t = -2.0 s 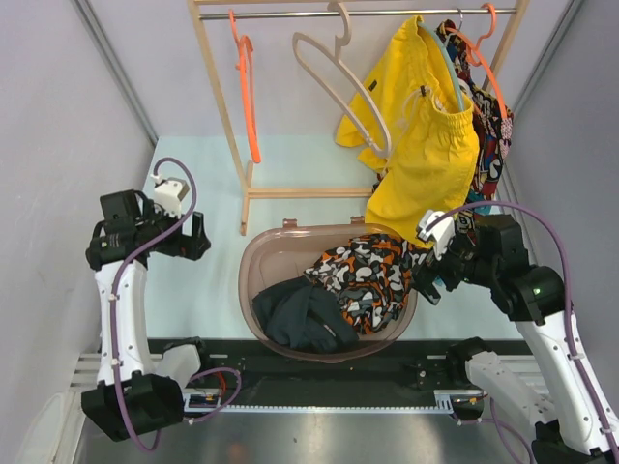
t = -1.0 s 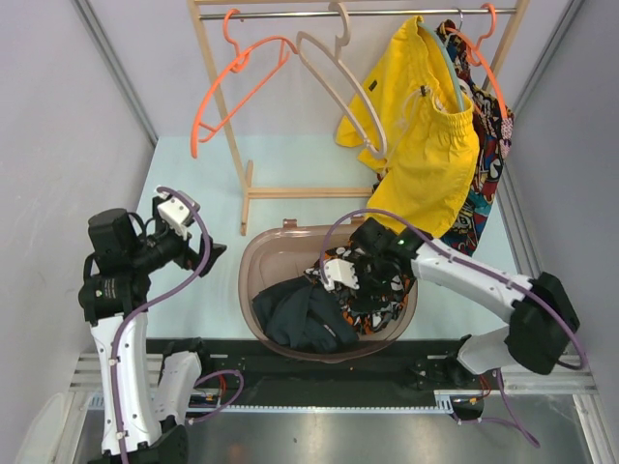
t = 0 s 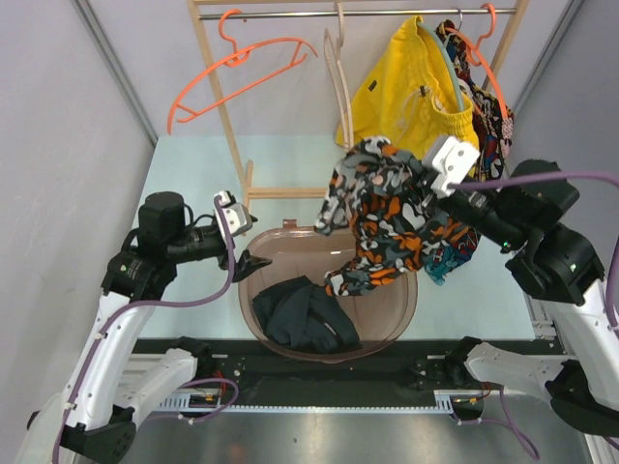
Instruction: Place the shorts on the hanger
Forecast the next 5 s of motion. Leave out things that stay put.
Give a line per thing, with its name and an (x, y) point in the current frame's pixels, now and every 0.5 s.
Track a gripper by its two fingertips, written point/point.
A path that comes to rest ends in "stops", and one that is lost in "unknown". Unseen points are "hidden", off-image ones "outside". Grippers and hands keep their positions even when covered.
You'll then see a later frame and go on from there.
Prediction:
orange camouflage shorts: (389, 213) (352, 224) (348, 241) (334, 256) (310, 270) (315, 275) (317, 276) (322, 274) (328, 274) (321, 271) (329, 269)
orange plastic hanger: (241, 73) (244, 77) (243, 79) (242, 81) (242, 83) (242, 84) (240, 85) (245, 87) (246, 88) (247, 88) (251, 85)
robot's left gripper: (258, 221)/(272, 259) (271, 224)/(285, 257) (292, 230)/(298, 255) (265, 216)/(265, 216) (290, 236)/(290, 236) (295, 235)/(295, 235) (303, 238)/(303, 238) (279, 238)/(280, 241) (266, 214)/(279, 244) (283, 209)/(283, 209) (319, 206)/(319, 208)
robot's right gripper: (393, 162)/(393, 162) (357, 170)/(357, 169) (344, 196)/(344, 196) (351, 214)/(362, 183) (373, 267)/(386, 226) (373, 266)/(386, 225) (314, 257)/(319, 234) (332, 241)/(332, 240) (340, 250)/(340, 250) (342, 286)/(339, 252) (350, 246)/(362, 202)

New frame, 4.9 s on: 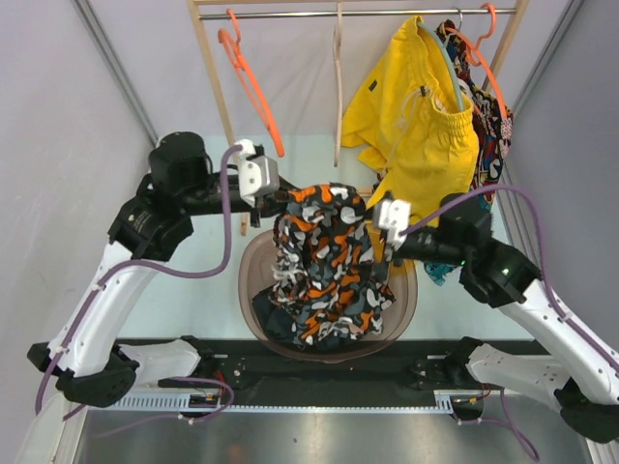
orange camouflage shorts: (329, 265) (330, 287) (330, 292) (336, 289) (340, 287) (344, 238) (336, 221) (321, 251) (318, 282) (317, 287) (313, 287)
robot's left gripper: (312, 196)/(312, 197) (336, 236)/(336, 237) (328, 236)/(328, 248) (276, 262)/(280, 291) (281, 290)/(280, 321) (285, 259)/(285, 259) (239, 171)/(239, 171) (259, 196)/(259, 196) (251, 290)/(252, 303) (254, 213)/(271, 245) (253, 114)/(280, 114)
robot's right gripper: (345, 264)/(353, 219) (346, 249)/(357, 201) (350, 233)/(350, 233) (378, 225)/(379, 224) (377, 215)/(377, 214) (392, 191)/(392, 191) (431, 145)/(431, 145) (386, 174)/(386, 174) (369, 306)/(368, 302) (376, 297)/(383, 255) (386, 303)/(396, 261)

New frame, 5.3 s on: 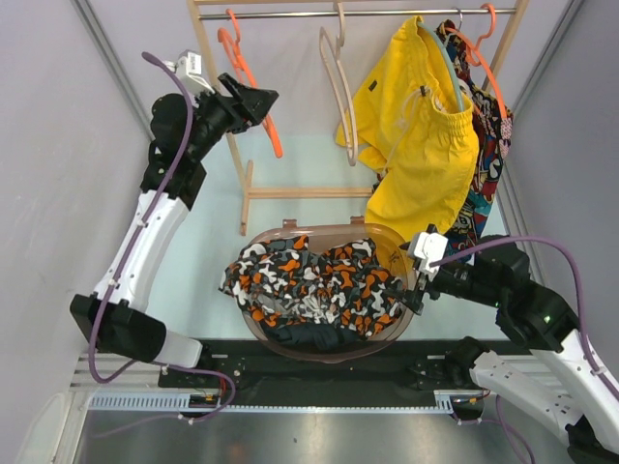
orange plastic hanger: (251, 85) (251, 82) (251, 79) (246, 88) (235, 124) (238, 146) (246, 137) (273, 124) (328, 141) (321, 261) (325, 266)
robot's left gripper: (257, 99)/(275, 92) (272, 88)/(273, 88) (275, 91)/(275, 91) (276, 102)/(276, 102) (260, 150)/(260, 150) (256, 168)/(257, 168) (276, 171)/(277, 171) (275, 182)/(293, 184) (260, 203)/(281, 240) (250, 217)/(261, 255) (270, 259)/(270, 261)
robot's right gripper: (383, 289)/(398, 247) (381, 277)/(399, 236) (378, 272)/(396, 231) (374, 264)/(393, 223) (327, 223)/(349, 189) (256, 232)/(278, 199) (254, 213)/(275, 189) (307, 183)/(309, 181) (376, 206)/(378, 203) (394, 281)/(395, 277) (395, 283)/(395, 279)

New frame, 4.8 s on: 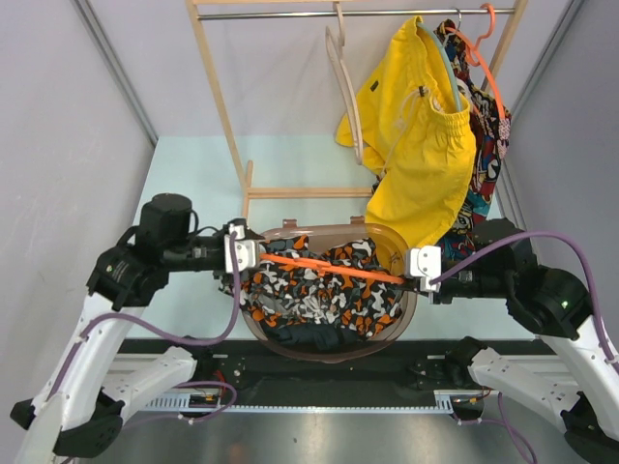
orange plastic hanger: (323, 266) (331, 266) (351, 270) (368, 282) (372, 293) (354, 291) (344, 280) (335, 272) (327, 262) (322, 247) (314, 231)
robot's left gripper: (265, 240)/(267, 267) (278, 263)/(278, 265) (284, 262)/(284, 266) (267, 268)/(267, 294) (266, 279)/(262, 307) (269, 289)/(269, 289) (279, 270)/(279, 270) (263, 239)/(264, 277) (288, 260)/(287, 272) (281, 249)/(282, 253) (281, 248)/(282, 252)
robot's right gripper: (395, 283)/(395, 280) (371, 284)/(373, 255) (341, 268)/(342, 265) (390, 284)/(390, 281) (372, 295)/(372, 292) (356, 293)/(356, 290) (341, 282)/(342, 279) (332, 274)/(333, 271) (328, 270)/(328, 267) (359, 290)/(366, 254) (342, 335)/(335, 295)

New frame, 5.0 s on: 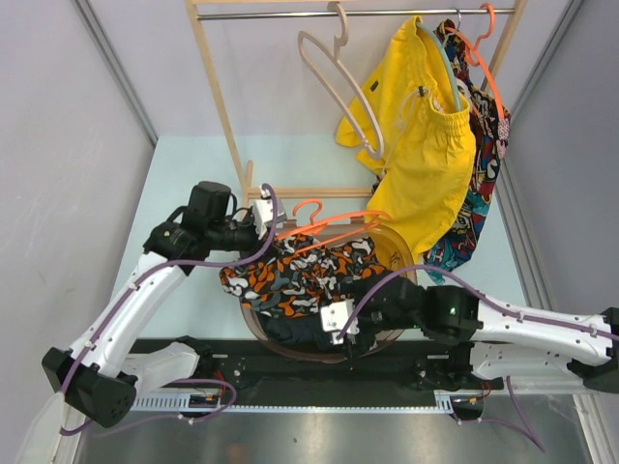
orange plastic hanger: (314, 231) (311, 226) (311, 227) (308, 220) (303, 242) (307, 247) (316, 244) (321, 244) (324, 244) (325, 246) (339, 241)
robot's left gripper: (281, 248)/(282, 252) (277, 247)/(278, 250) (276, 249)/(278, 252) (265, 246)/(266, 250) (258, 263)/(259, 268) (271, 262)/(271, 267) (280, 257)/(281, 261) (276, 254)/(277, 259) (280, 255)/(281, 259) (281, 255)/(281, 260) (265, 237)/(269, 261)
robot's right gripper: (342, 335)/(335, 295) (361, 294)/(364, 269) (373, 265)/(379, 252) (394, 241)/(394, 241) (398, 231)/(398, 231) (388, 239)/(388, 239) (380, 247)/(392, 221) (369, 246)/(377, 223) (340, 253)/(343, 230) (328, 249)/(328, 248) (347, 244)/(347, 243)

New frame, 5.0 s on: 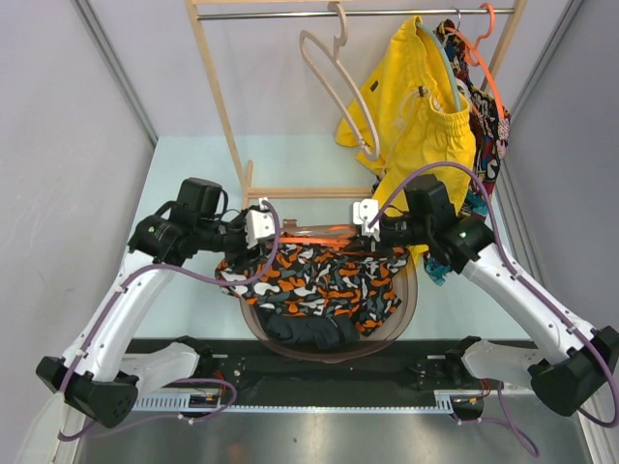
orange camouflage shorts: (317, 279) (324, 249) (340, 263) (349, 271) (346, 272) (347, 268) (364, 261) (392, 230) (386, 192) (378, 155) (373, 145)
orange plastic hanger: (339, 243) (360, 203) (376, 220) (379, 225) (379, 227) (389, 224) (412, 226) (446, 170) (440, 113) (431, 68) (426, 56)
beige hanger: (340, 87) (340, 87) (340, 87) (340, 87) (340, 87) (340, 87) (340, 87) (340, 87) (339, 80) (338, 77) (353, 93)
robot's left gripper: (265, 239)/(269, 260) (268, 182)/(279, 219) (335, 188)/(336, 221) (354, 218)/(354, 218) (350, 210)/(348, 221) (333, 191)/(334, 205) (325, 159)/(333, 206) (318, 166)/(327, 213) (314, 190)/(323, 233) (310, 198)/(319, 240) (306, 199)/(315, 241)
robot's right gripper: (346, 244)/(346, 243) (365, 202)/(366, 200) (381, 222)/(381, 221) (388, 243)/(393, 230) (399, 242)/(400, 240) (408, 240)/(409, 238) (430, 241)/(431, 239) (456, 187)/(458, 186) (450, 129)/(452, 128) (435, 88)/(438, 88) (425, 79)/(427, 78)

